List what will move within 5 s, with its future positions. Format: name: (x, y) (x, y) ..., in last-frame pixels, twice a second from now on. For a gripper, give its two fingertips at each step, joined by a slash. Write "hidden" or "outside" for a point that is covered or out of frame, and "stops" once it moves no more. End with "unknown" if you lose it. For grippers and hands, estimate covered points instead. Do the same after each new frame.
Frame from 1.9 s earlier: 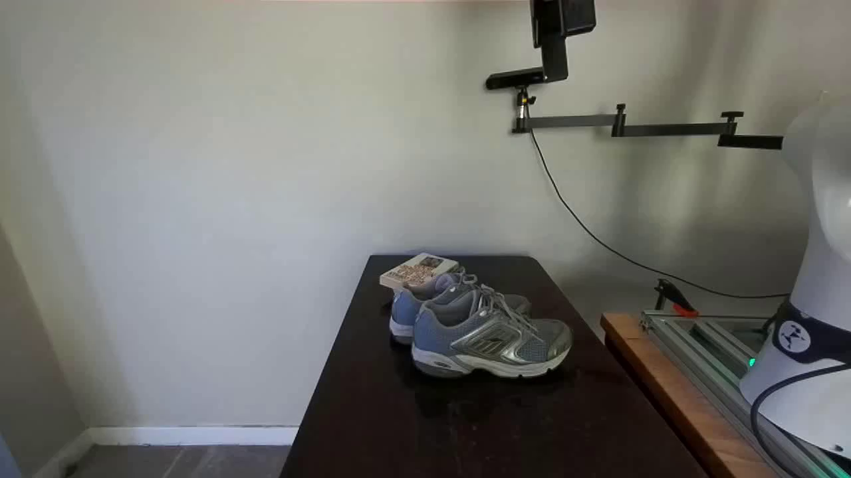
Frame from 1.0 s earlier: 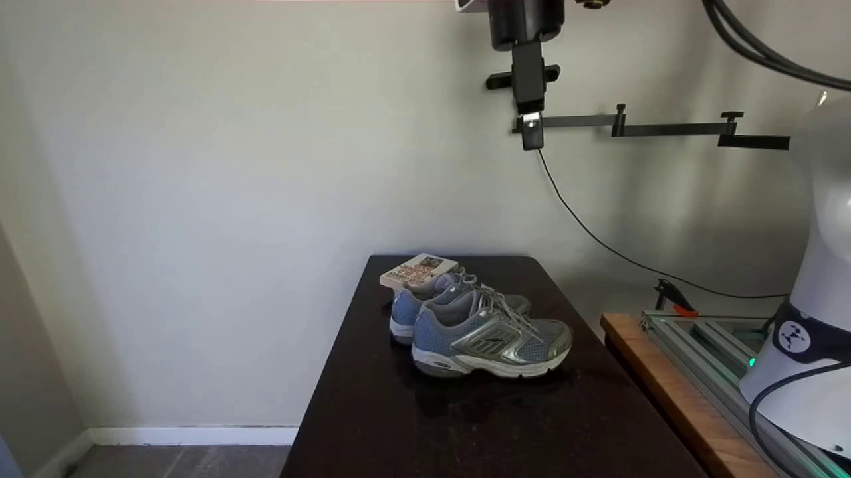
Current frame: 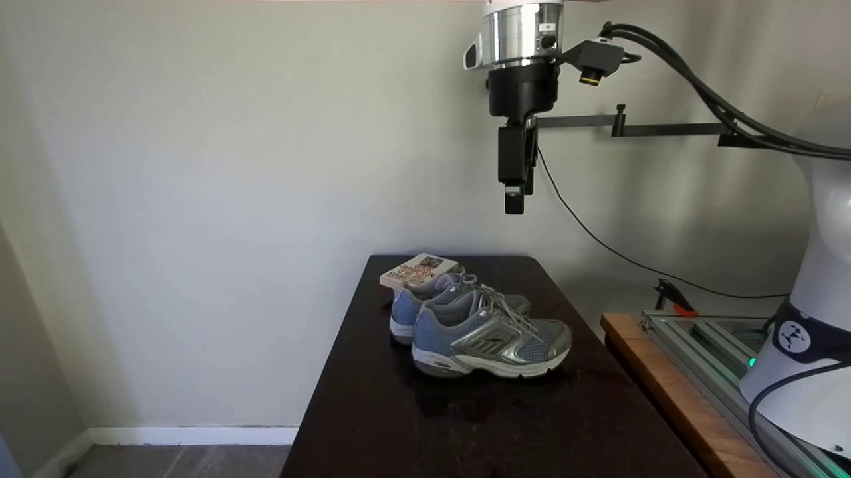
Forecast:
gripper: (525, 193)/(514, 212) (540, 236)/(522, 262) (545, 267)/(532, 302) (526, 288)/(512, 322) (521, 311)/(513, 330) (518, 321)/(517, 323) (518, 321)/(517, 323) (518, 322)/(517, 325) (517, 322)/(517, 323) (515, 318)/(515, 319) (518, 304)/(518, 305)

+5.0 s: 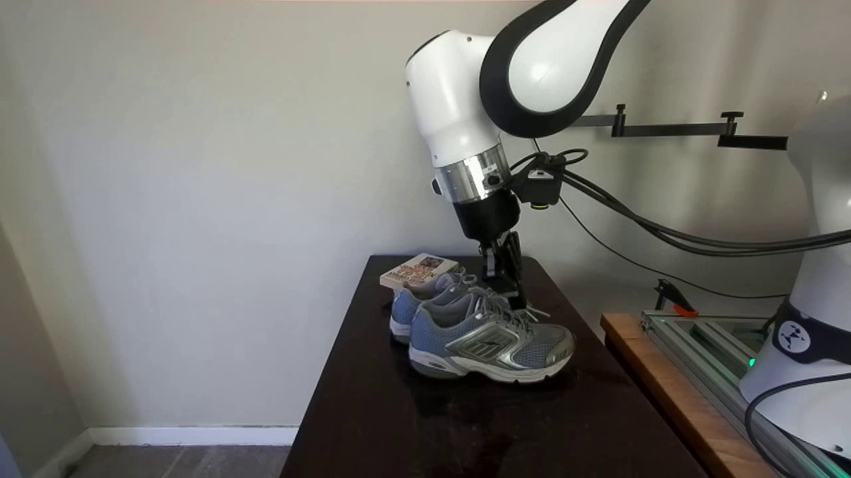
grey shoelace: (509, 308) (507, 298) (504, 289) (501, 280) (497, 271) (494, 262) (492, 259) (518, 329) stops
gripper: (518, 304)/(518, 305) (519, 287)/(518, 288) (516, 272)/(515, 273) (510, 259)/(510, 260) (506, 245)/(506, 245) (500, 222)/(500, 222) (499, 216)/(499, 217) (502, 202)/(497, 213) (508, 202)/(501, 223) (520, 231)/(501, 257) (525, 250)/(493, 278)

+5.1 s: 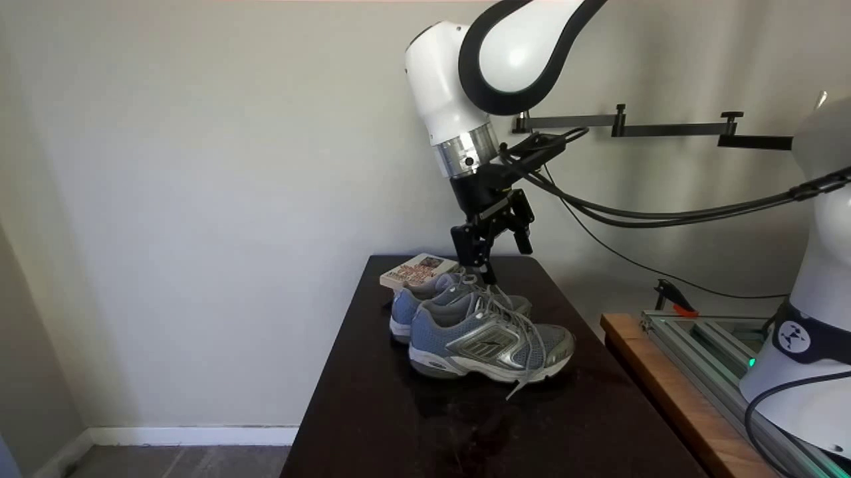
blue and grey sneaker: (489, 343) (489, 343) (491, 343) (500, 343) (509, 345) (509, 345) (511, 346) (515, 348) stops
grey shoelace: (520, 333) (520, 333) (523, 332) (532, 329) (537, 328) (537, 328) (538, 328) (543, 329) stops
gripper: (525, 252)/(492, 280) (523, 268)/(487, 295) (524, 274)/(487, 302) (546, 258)/(513, 292) (556, 238)/(528, 277) (532, 252)/(503, 289) (523, 261)/(494, 297) (538, 256)/(512, 296) (545, 252)/(520, 293) (541, 255)/(518, 297) (554, 252)/(536, 297)

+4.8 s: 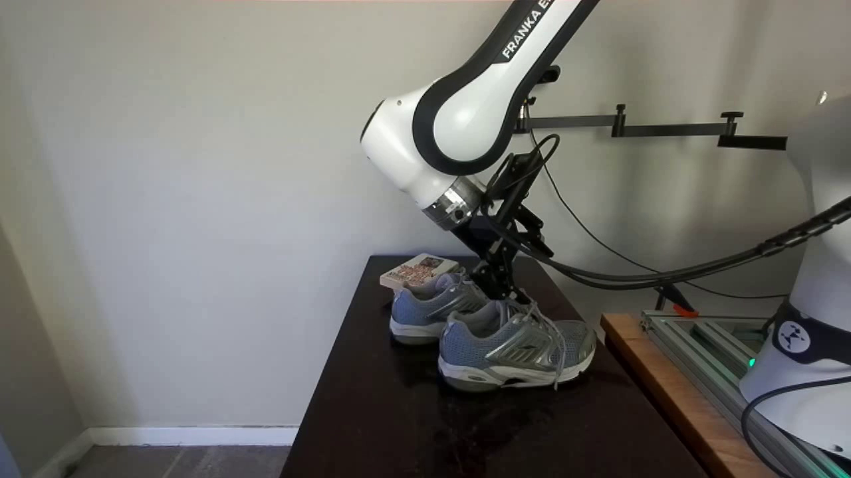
gripper: (546, 256)/(525, 299) (560, 247)/(545, 293) (553, 247)/(538, 292) (535, 250)/(517, 293) (528, 254)/(509, 296) (545, 248)/(531, 294) (545, 249)/(533, 295) (525, 255)/(509, 298) (526, 254)/(509, 297) (530, 248)/(506, 292) (541, 239)/(517, 285)

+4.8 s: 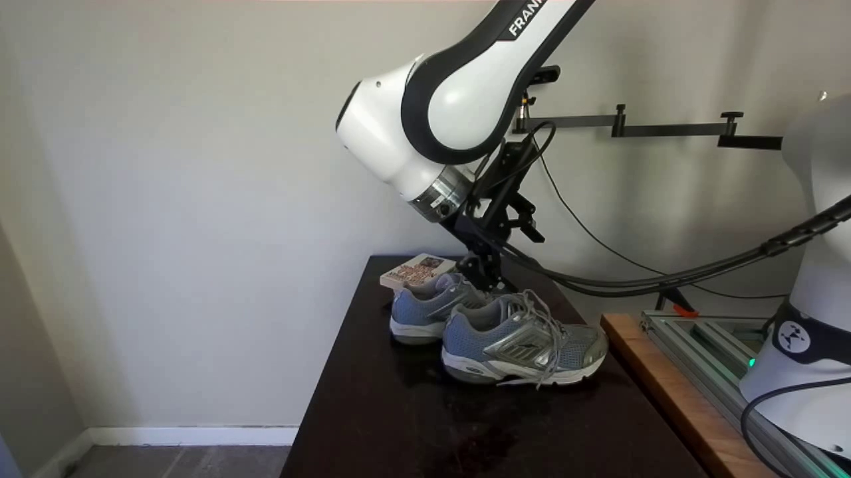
gripper: (537, 241)/(513, 286) (546, 240)/(522, 285) (537, 254)/(511, 297) (544, 256)/(519, 299) (558, 249)/(537, 295) (551, 251)/(530, 297) (542, 254)/(519, 298) (547, 256)/(526, 300) (545, 257)/(524, 301) (541, 262)/(519, 306) (546, 262)/(527, 308)

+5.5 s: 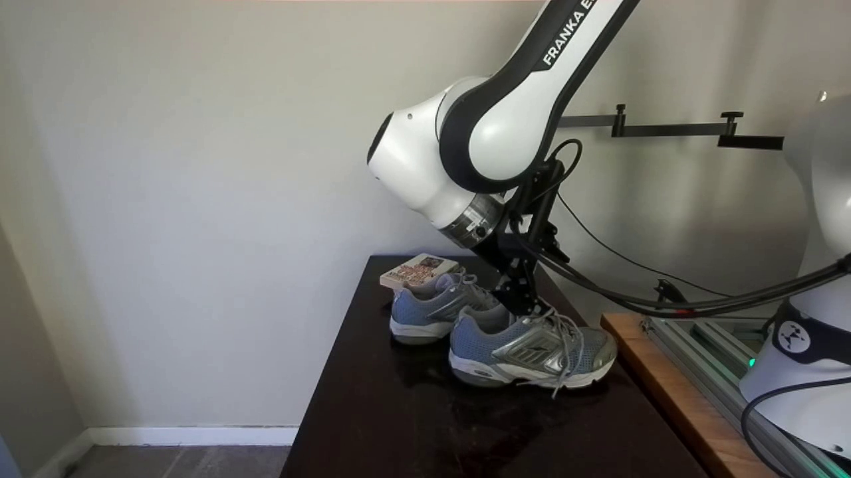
grey shoelace: (561, 347) (564, 344) (568, 335) (571, 331) stops
gripper: (562, 262)/(547, 309) (570, 261)/(557, 308) (572, 250)/(559, 296) (573, 242)/(561, 289) (581, 233)/(572, 281) (567, 246)/(555, 292) (563, 248)/(552, 295) (561, 247)/(554, 294) (550, 254)/(542, 302) (556, 255)/(551, 303) (568, 242)/(567, 291)

